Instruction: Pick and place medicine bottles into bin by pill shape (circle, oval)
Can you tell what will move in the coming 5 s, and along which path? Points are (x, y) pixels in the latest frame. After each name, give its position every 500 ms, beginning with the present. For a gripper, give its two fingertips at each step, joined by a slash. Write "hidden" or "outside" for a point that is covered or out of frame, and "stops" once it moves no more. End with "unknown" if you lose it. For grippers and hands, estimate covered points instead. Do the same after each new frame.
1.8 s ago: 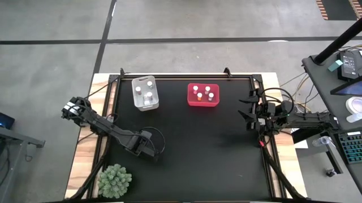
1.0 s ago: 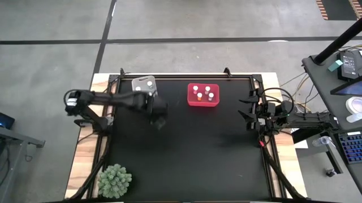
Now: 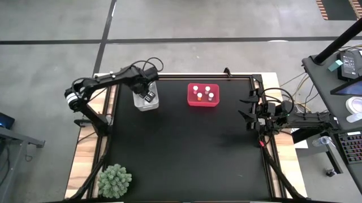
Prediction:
left gripper: (139, 94)/(142, 91) (139, 95)/(142, 93) (139, 96)/(143, 94) (140, 99)/(144, 96) (139, 100)/(145, 95) (139, 98)/(145, 93) (139, 97)/(145, 92) (140, 98)/(146, 93) (144, 111)/(148, 105) (149, 113)/(150, 109) (149, 112)/(149, 110)
right gripper: (238, 100)/(238, 111) (238, 100)/(238, 111) (238, 100)/(238, 111) (238, 100)/(238, 111) (238, 100)/(238, 111) (238, 100)/(237, 111) (238, 100)/(237, 111) (237, 101)/(236, 111) (236, 102)/(234, 111) (233, 103)/(232, 107) (232, 104)/(231, 106)

